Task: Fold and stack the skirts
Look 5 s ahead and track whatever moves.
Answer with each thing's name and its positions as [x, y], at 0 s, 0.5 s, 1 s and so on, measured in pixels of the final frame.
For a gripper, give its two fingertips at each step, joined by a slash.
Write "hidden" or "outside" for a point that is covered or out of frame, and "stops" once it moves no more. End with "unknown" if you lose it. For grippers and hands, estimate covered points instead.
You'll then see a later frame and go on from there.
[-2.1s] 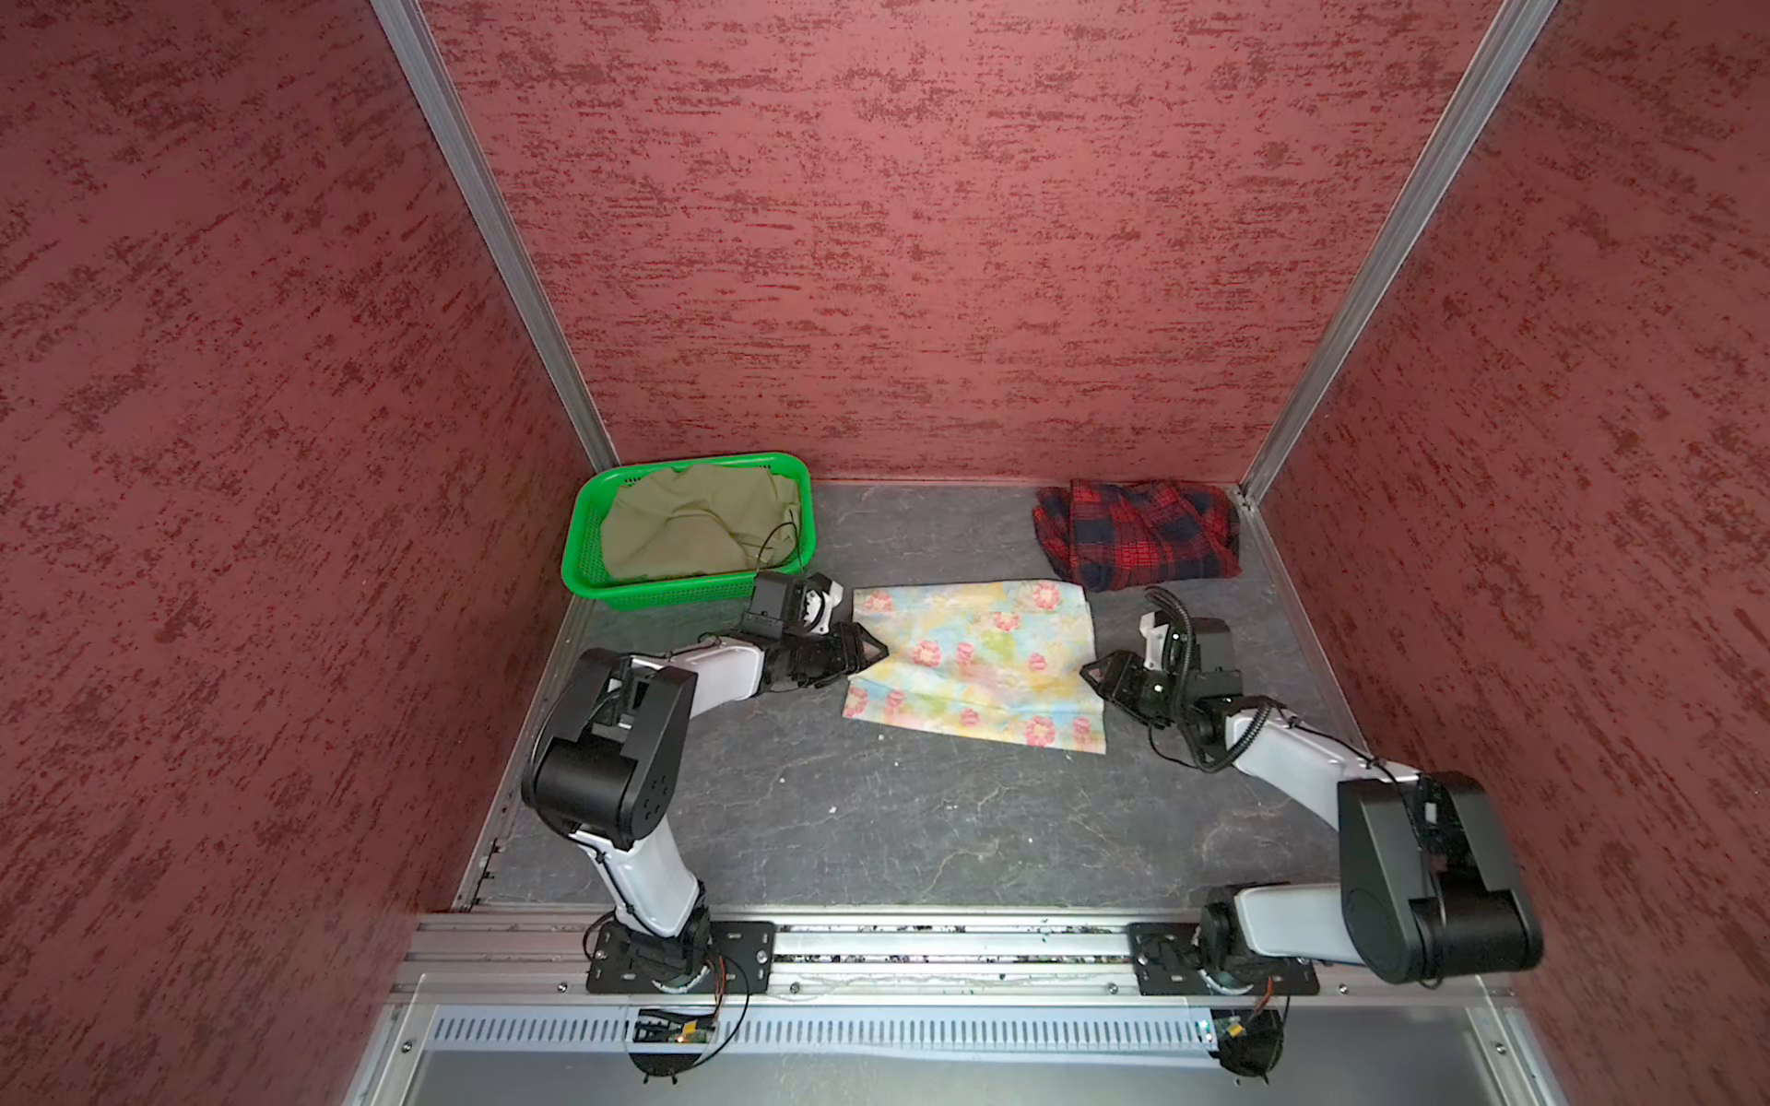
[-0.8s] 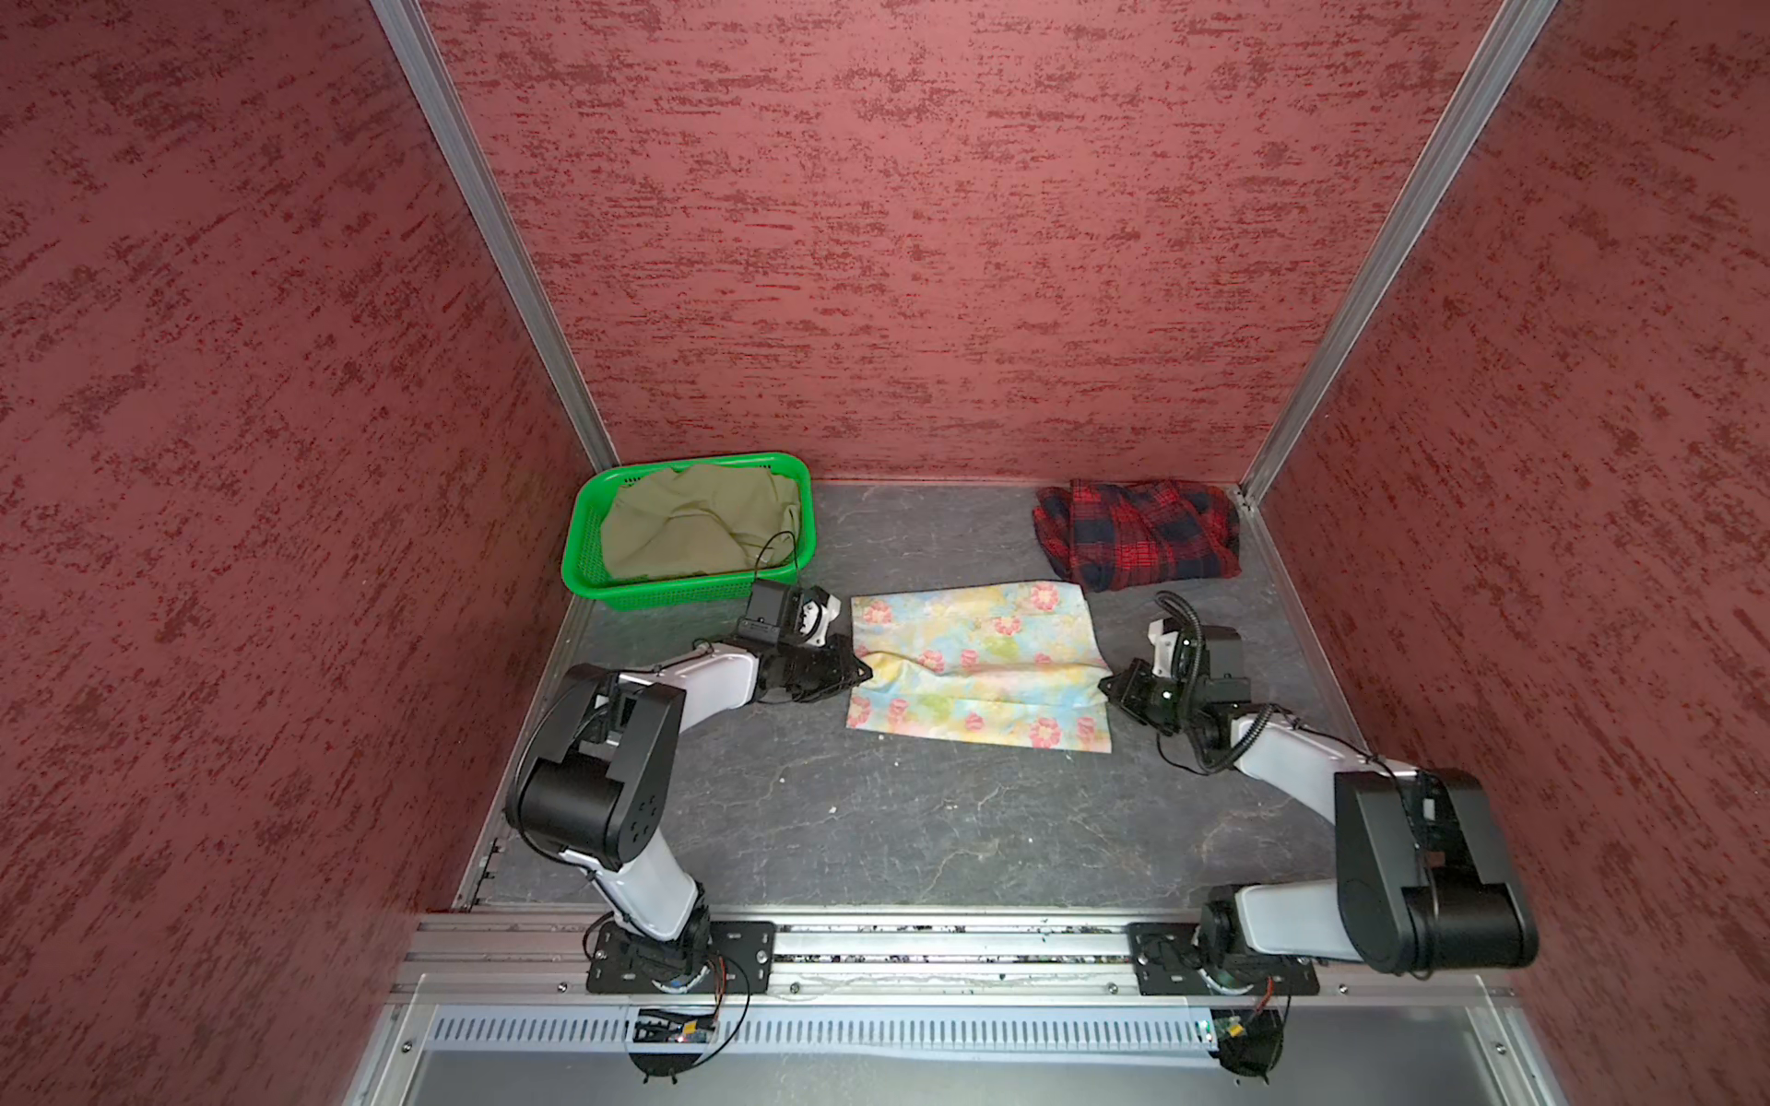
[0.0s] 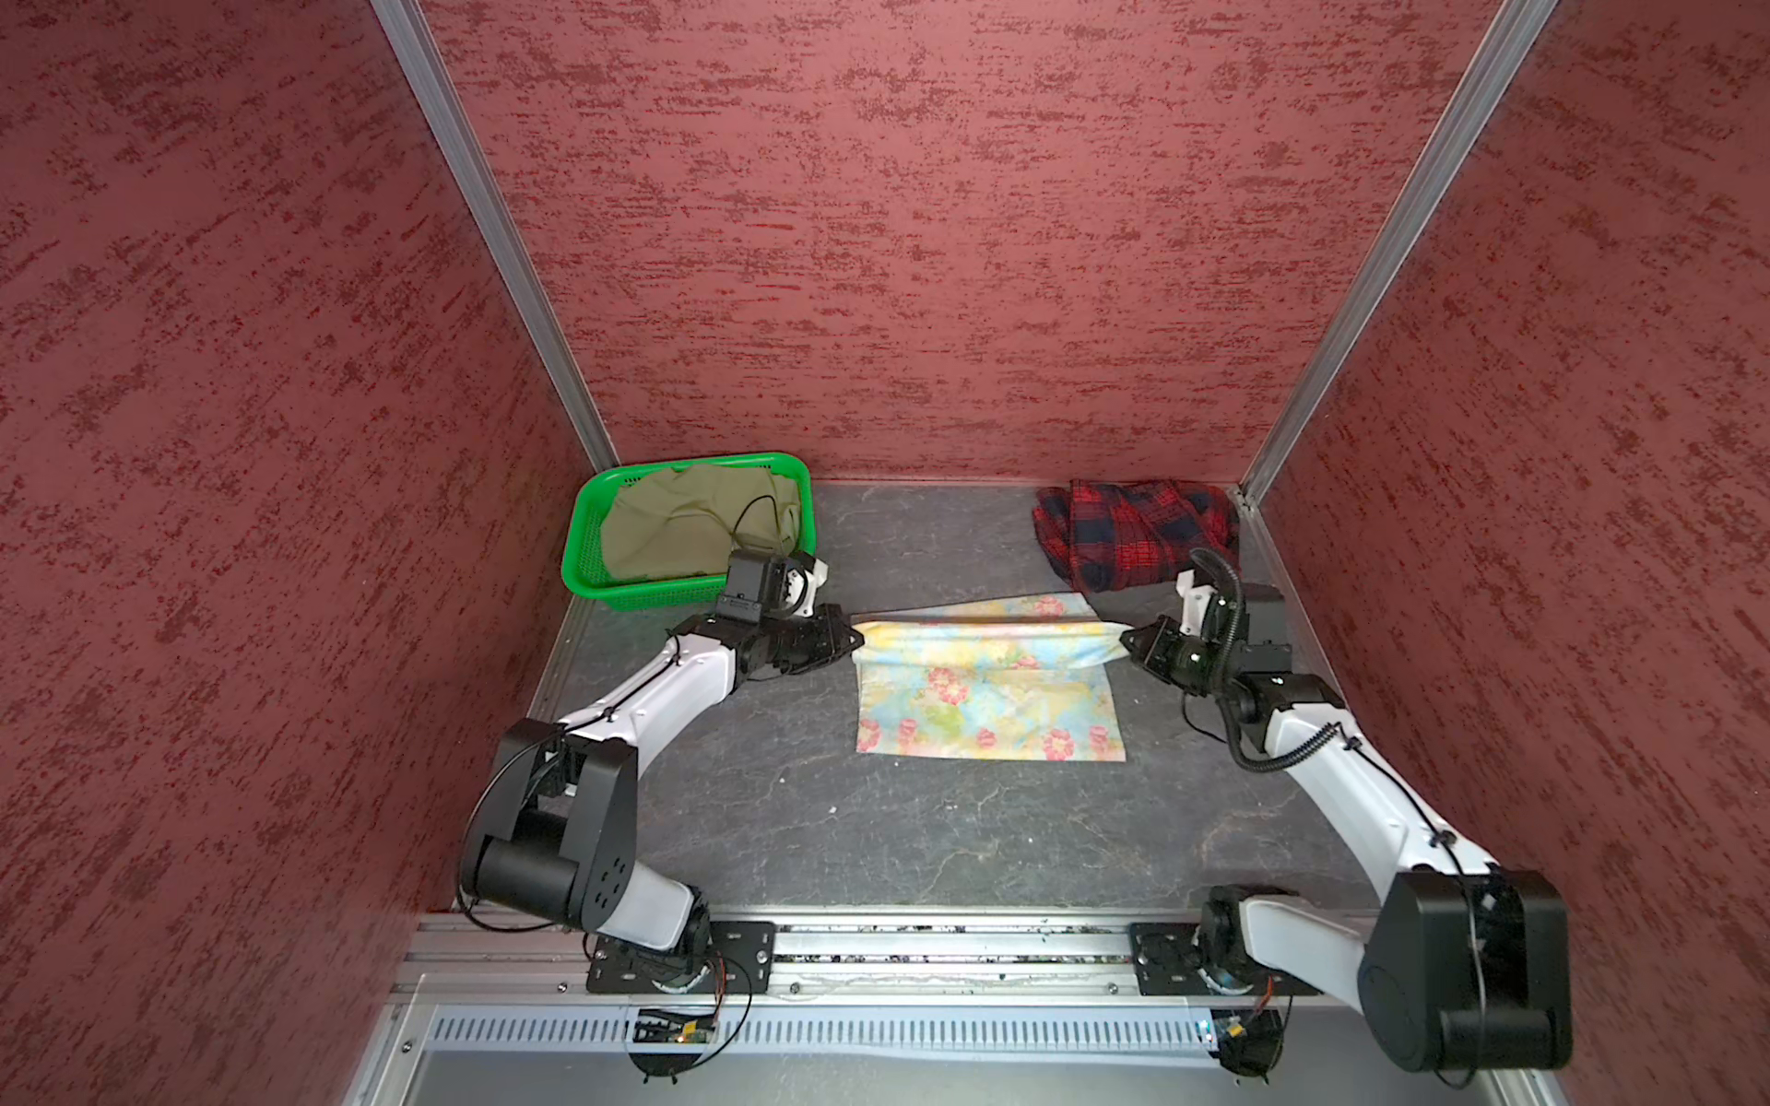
pastel floral skirt: [990, 680] [987, 667] [985, 654] [982, 641] [966, 628] [957, 625] [960, 654] [967, 666] [977, 675] stops
robot's left gripper: [859, 641]/[860, 640] [862, 721]/[863, 721] [871, 689]/[872, 689] [870, 657]/[870, 657] [845, 641]/[846, 641] [828, 584]/[829, 583] [841, 698]/[842, 698] [845, 690]/[846, 690] [840, 645]/[841, 645] [852, 742]/[858, 740] [817, 715]/[868, 703]
robot's right gripper: [1125, 636]/[1125, 636] [1118, 740]/[1119, 740] [1108, 699]/[1108, 700] [1076, 628]/[1076, 629] [1058, 600]/[1059, 600] [1078, 534]/[1079, 535] [1084, 665]/[1084, 665] [1085, 658]/[1086, 659] [1103, 597]/[1104, 598] [1102, 680]/[1110, 685] [1109, 646]/[1148, 667]

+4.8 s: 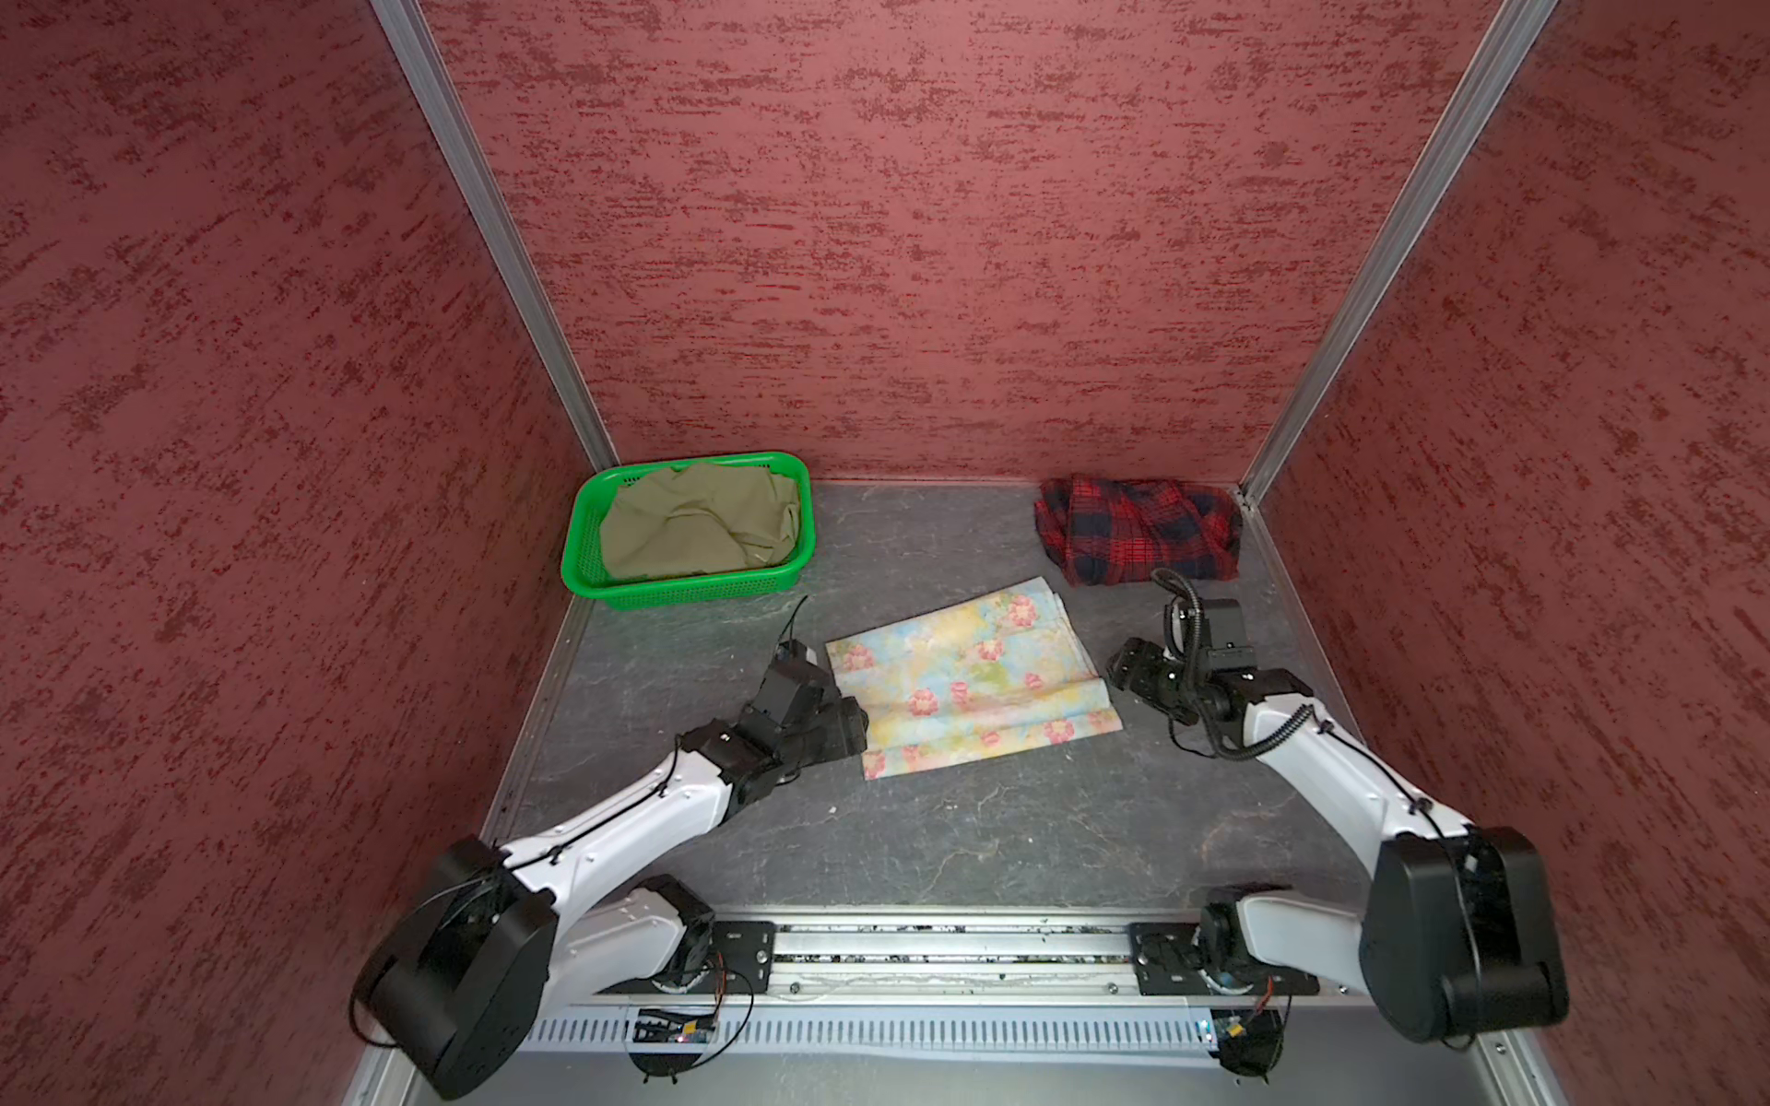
robot's left gripper: [815, 732]/[865, 720] [839, 720]/[882, 710] [849, 758]/[868, 754] [831, 755]/[863, 742] [839, 763]/[864, 740] [854, 748]/[857, 743] [854, 735]/[855, 735] [855, 732]/[855, 732] [858, 731]/[858, 730] [859, 728]/[859, 728] [860, 705]/[860, 705]
robot's right gripper: [1108, 665]/[1149, 688] [1077, 666]/[1113, 679] [1084, 727]/[1117, 739] [1085, 688]/[1119, 700] [1085, 684]/[1117, 700] [1082, 692]/[1108, 714] [1088, 679]/[1108, 699] [1089, 686]/[1112, 712] [1087, 698]/[1104, 724] [1096, 705]/[1097, 705] [1097, 661]/[1105, 674]

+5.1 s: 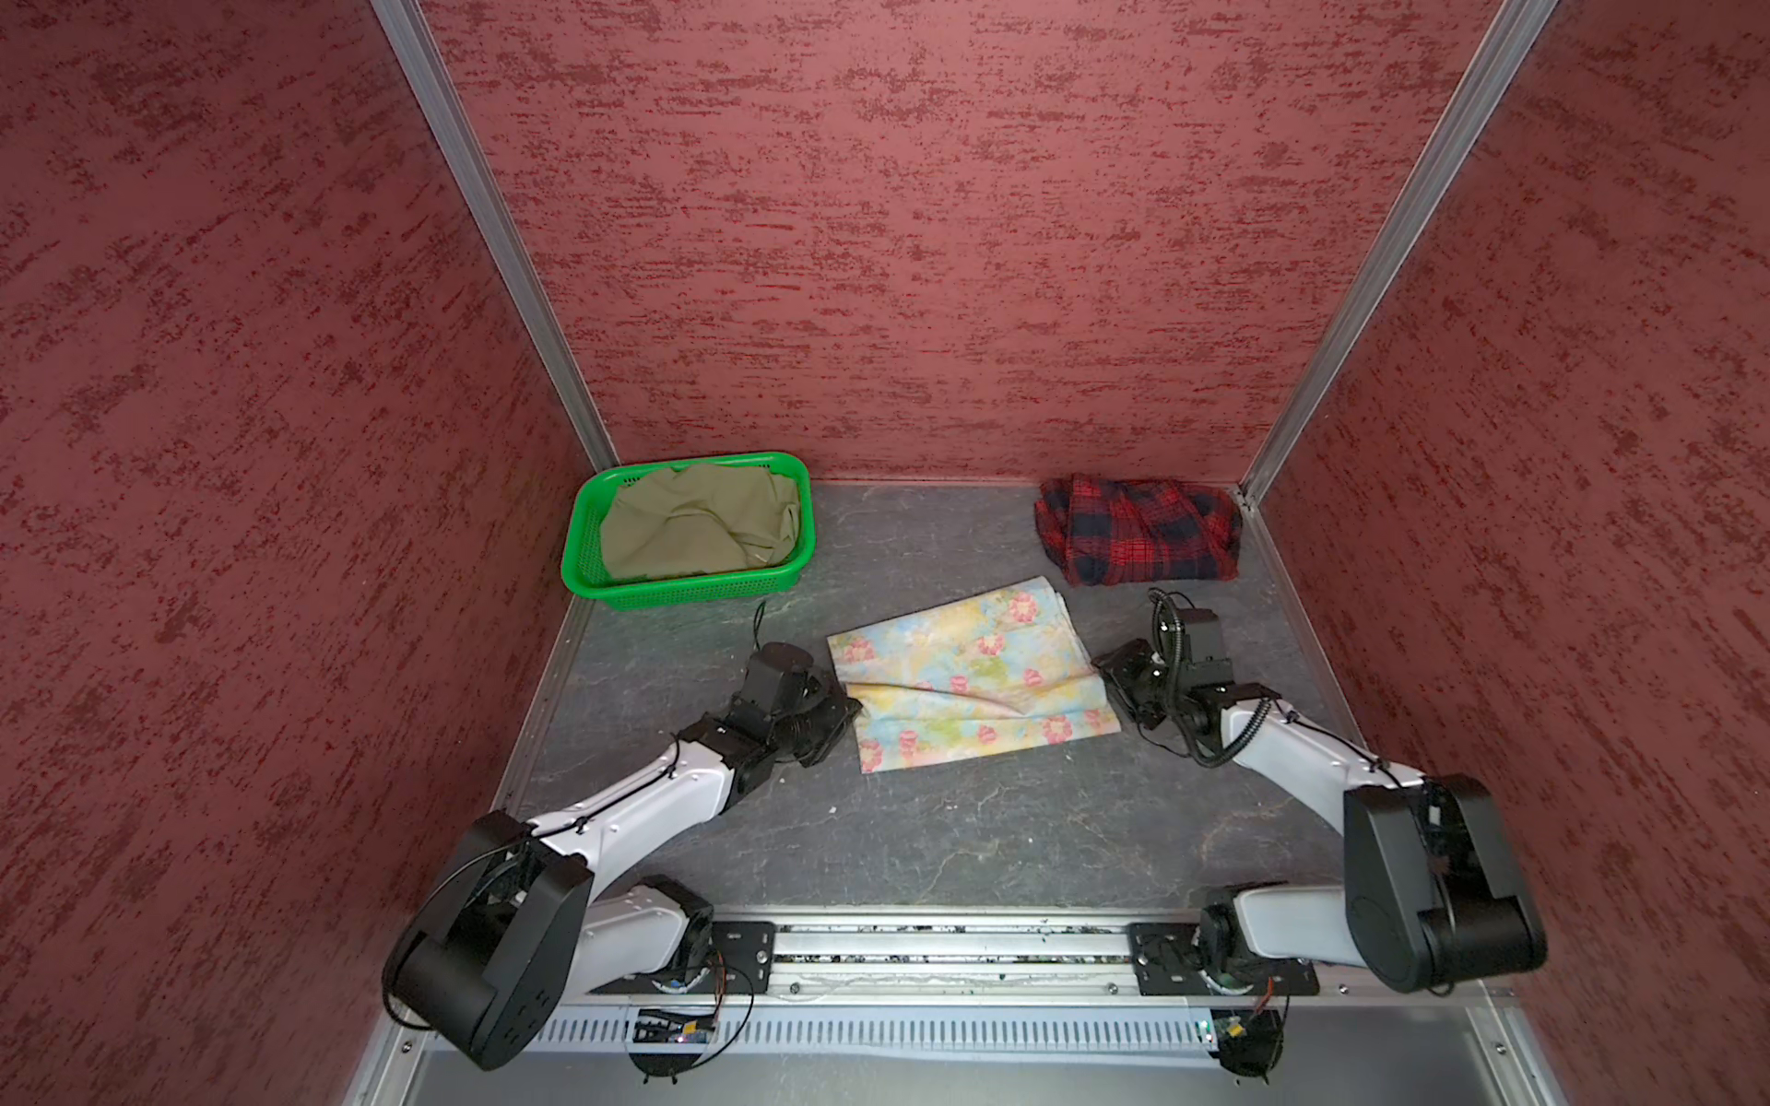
pastel floral skirt: [973, 677] [973, 677] [973, 677] [980, 680] [986, 695] [992, 710] [1001, 708] [1002, 708] [1006, 707] [1002, 705] [993, 700]
robot's left gripper: [859, 707]/[859, 707] [863, 714]/[863, 714] [861, 714]/[862, 714] [856, 642]/[856, 641] [867, 722]/[868, 722] [865, 776]/[866, 776] [835, 766]/[876, 734] [854, 738]/[893, 714] [885, 737]/[920, 724] [901, 743]/[909, 739] [881, 708]/[883, 707]
robot's right gripper: [1094, 660]/[1109, 683] [1088, 691]/[1102, 715] [1096, 684]/[1097, 685] [1108, 602]/[1109, 603] [1129, 652]/[1130, 653] [1120, 759]/[1129, 768] [1120, 667]/[1162, 697] [1100, 683]/[1144, 702] [1094, 676]/[1133, 691] [1070, 670]/[1104, 683] [1061, 672]/[1097, 687]

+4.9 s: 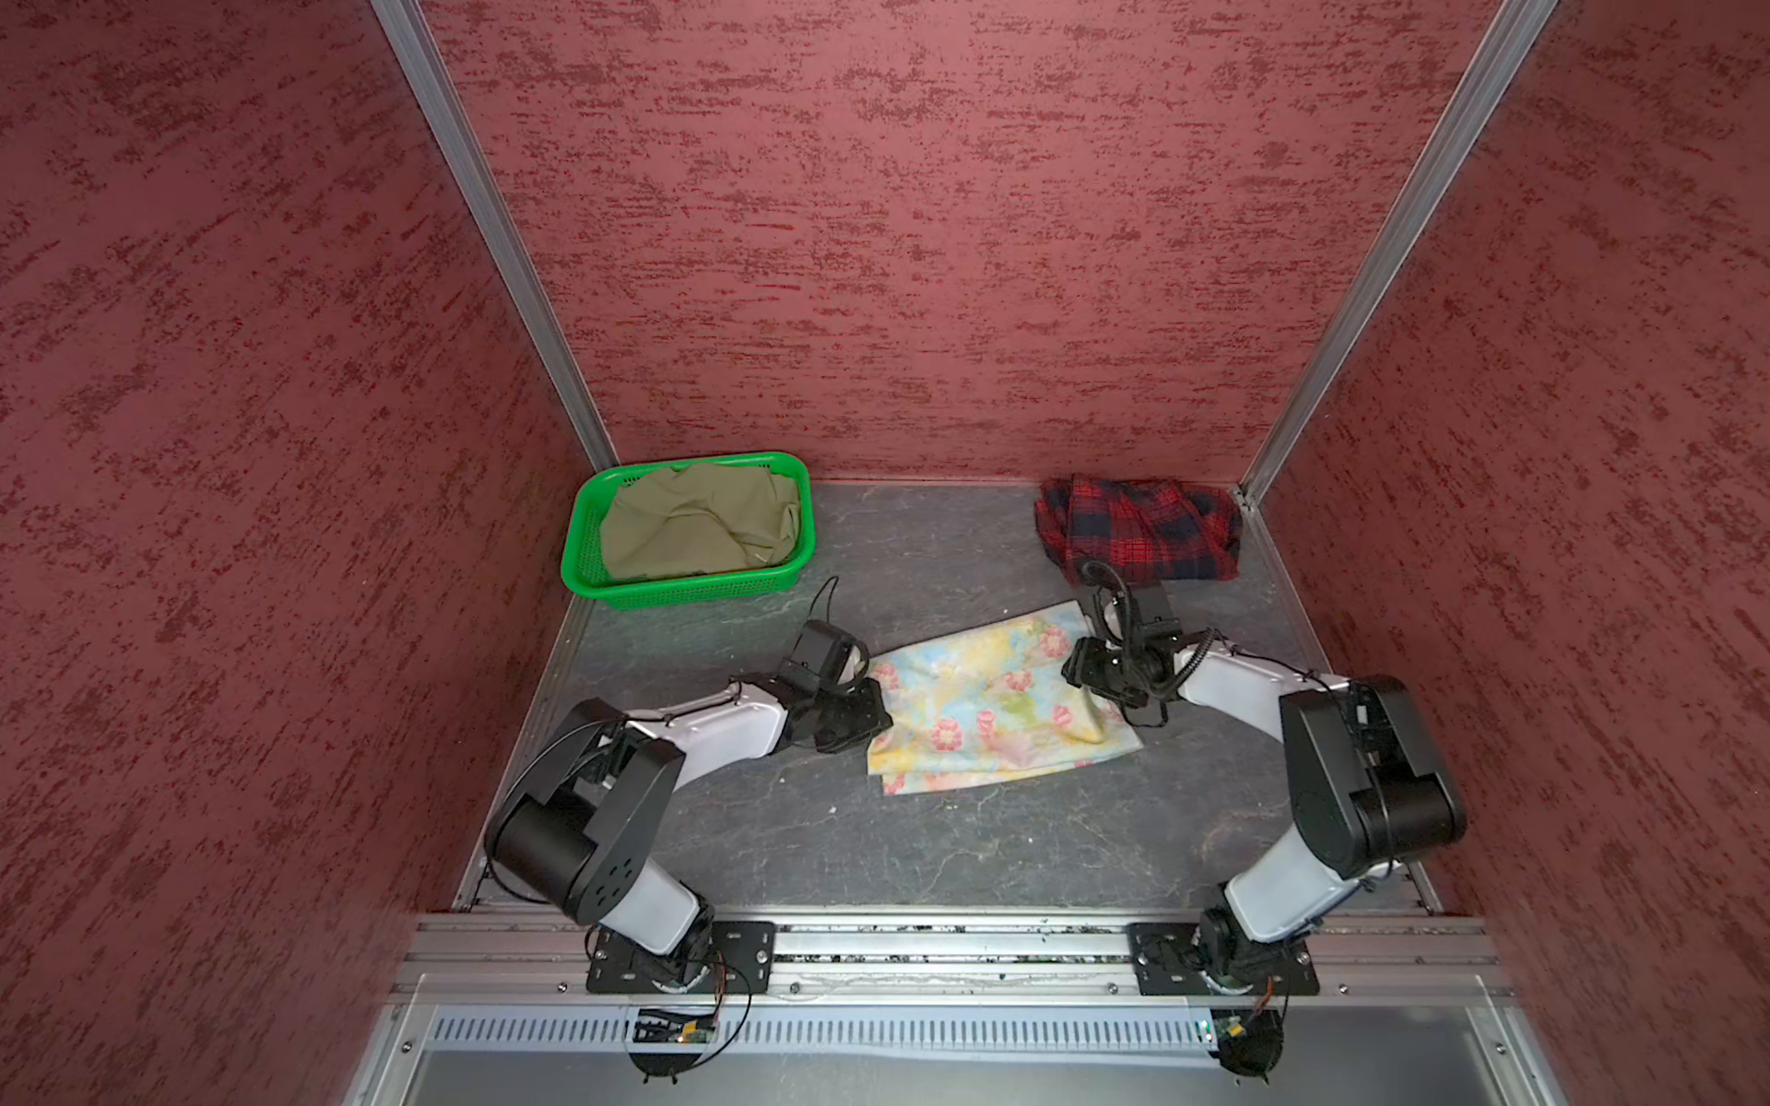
pastel floral skirt: [998, 702] [972, 690] [958, 700] [957, 699] [960, 698] [972, 693] [966, 692] [952, 698] stops
robot's left gripper: [889, 725]/[890, 724] [860, 702]/[862, 702] [844, 734]/[846, 734] [844, 733]/[845, 732] [842, 731]/[843, 730] [864, 721]/[865, 721] [882, 714]/[883, 713] stops
robot's right gripper: [1062, 672]/[1096, 685] [1064, 672]/[1106, 688] [1048, 656]/[1080, 667] [1037, 649]/[1059, 655] [1042, 659]/[1044, 659] [1049, 625]/[1051, 625] [996, 629]/[997, 629] [933, 666]/[934, 667] [906, 662]/[908, 662] [885, 664]/[911, 679] [931, 625]/[957, 638]

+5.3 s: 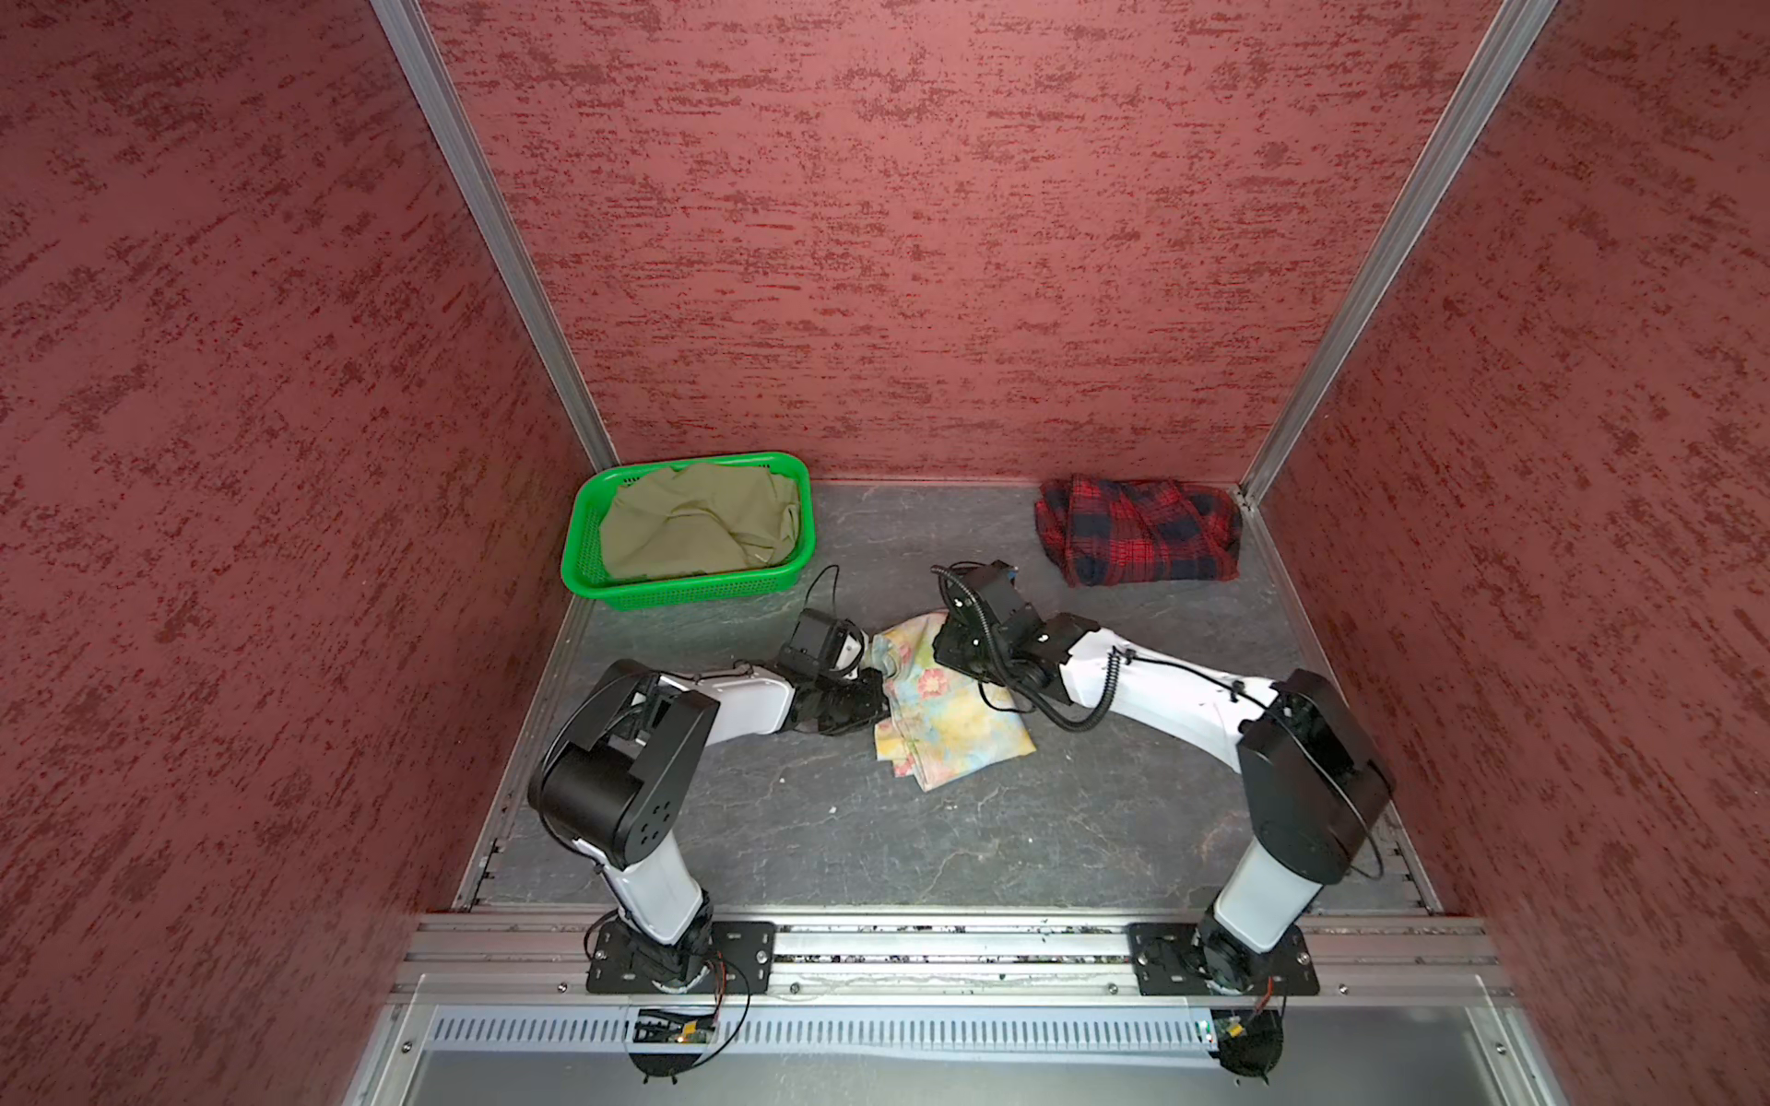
pastel floral skirt: [946, 702] [946, 702] [942, 700] [940, 700] [939, 695] [935, 690] [933, 681] [935, 675] stops
robot's left gripper: [893, 712]/[894, 712] [892, 713]/[893, 712] [847, 697]/[889, 682] [863, 673]/[906, 664] [869, 674]/[877, 673] [875, 656]/[876, 655] [876, 655]/[878, 655] [857, 643]/[881, 639] [904, 625]/[931, 628] [882, 615]/[901, 614] [893, 615]/[893, 615]
robot's right gripper: [936, 641]/[955, 649] [884, 629]/[902, 639] [972, 551]/[1019, 573] [982, 606]/[1027, 622] [969, 634]/[1012, 645] [947, 628]/[979, 636] [959, 632]/[964, 633] [944, 614]/[977, 627] [959, 609]/[1000, 630] [965, 620]/[1010, 639] [950, 605]/[988, 619]

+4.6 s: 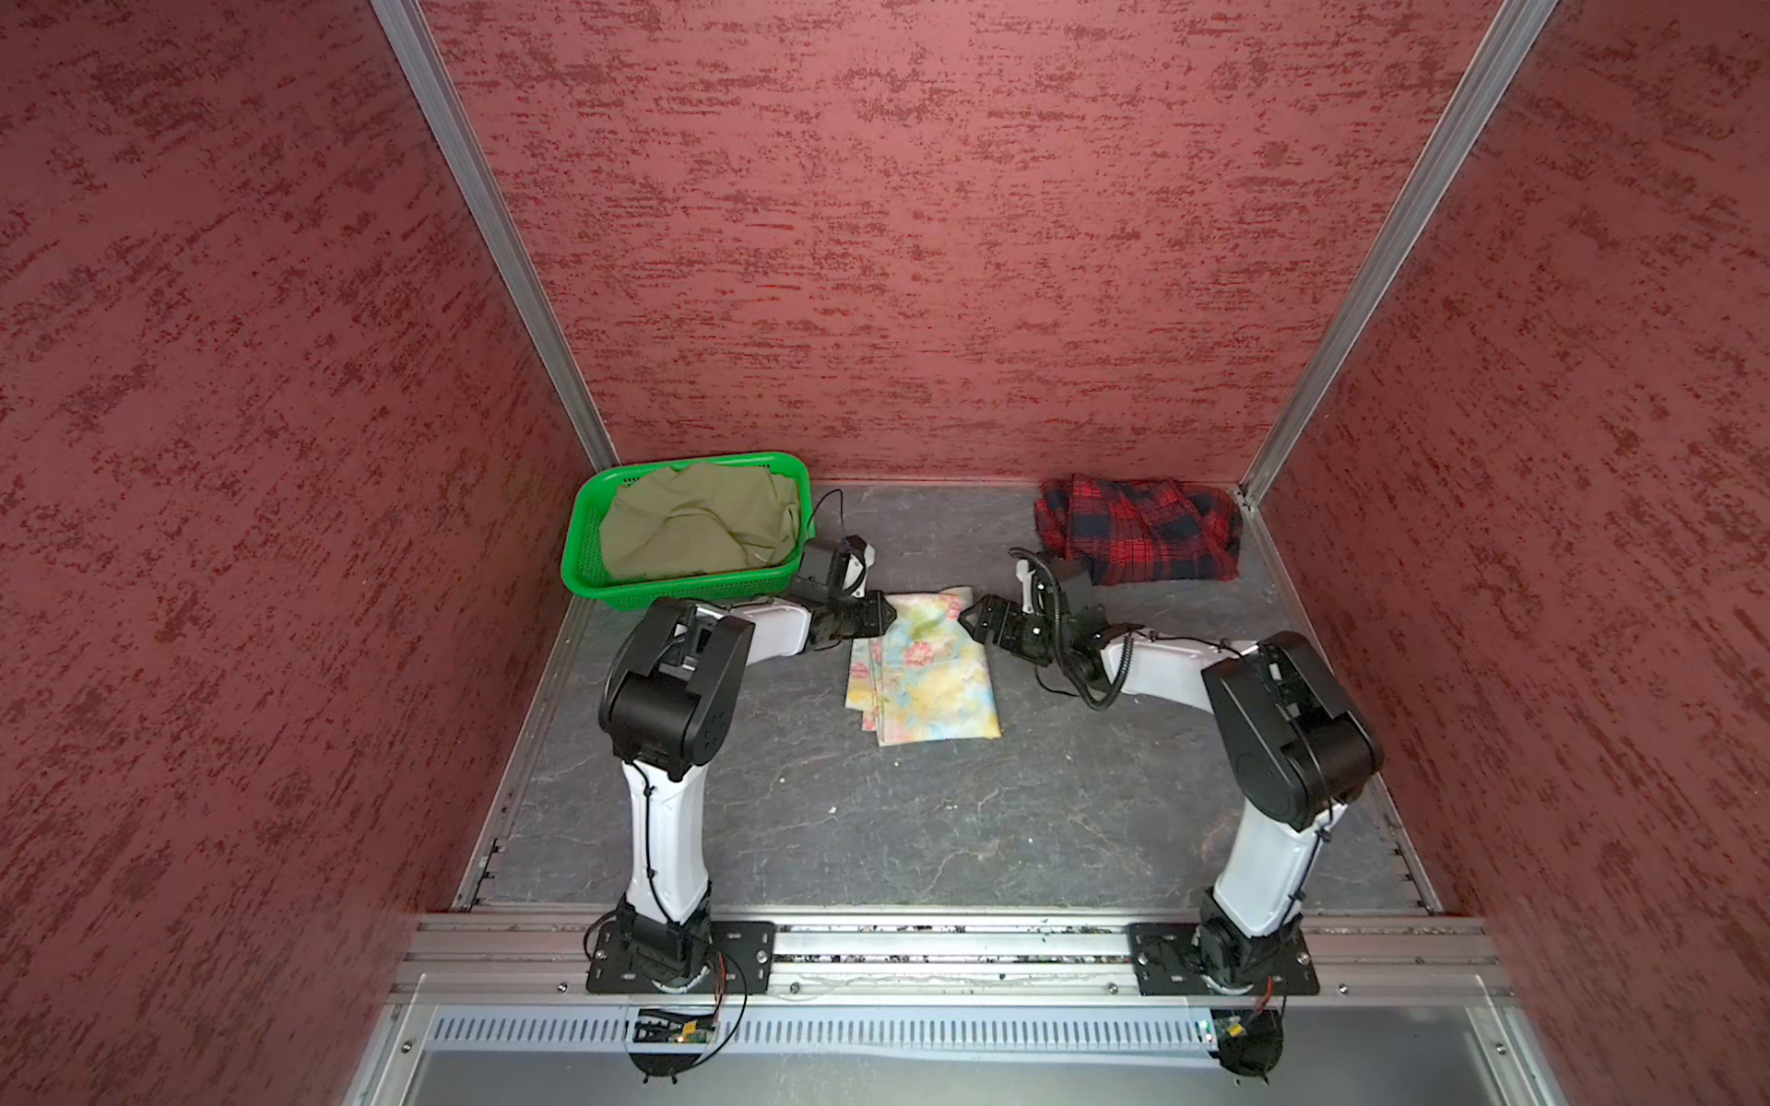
pastel floral skirt: [924, 669] [924, 669] [924, 669] [922, 670] [940, 640] [1009, 536] [1045, 498] [1067, 492] [1093, 501] [1118, 510] [1130, 508]
robot's left gripper: [884, 616]/[895, 615] [893, 615]/[893, 615] [893, 616]/[893, 616] [894, 616]/[894, 616] [888, 598]/[916, 592] [874, 559]/[912, 551] [876, 567]/[913, 557] [883, 558]/[919, 549] [886, 562]/[922, 554] [892, 564]/[928, 555] [899, 557]/[936, 549]
robot's right gripper: [962, 616]/[1005, 633] [946, 601]/[981, 614] [950, 595]/[974, 609] [966, 605]/[971, 608] [972, 565]/[975, 566] [1026, 468]/[1030, 468] [1071, 430]/[1075, 431] [1115, 428]/[1118, 430] [1160, 386]/[1163, 388] [1173, 463]/[1175, 464] [1186, 455]/[1189, 457]

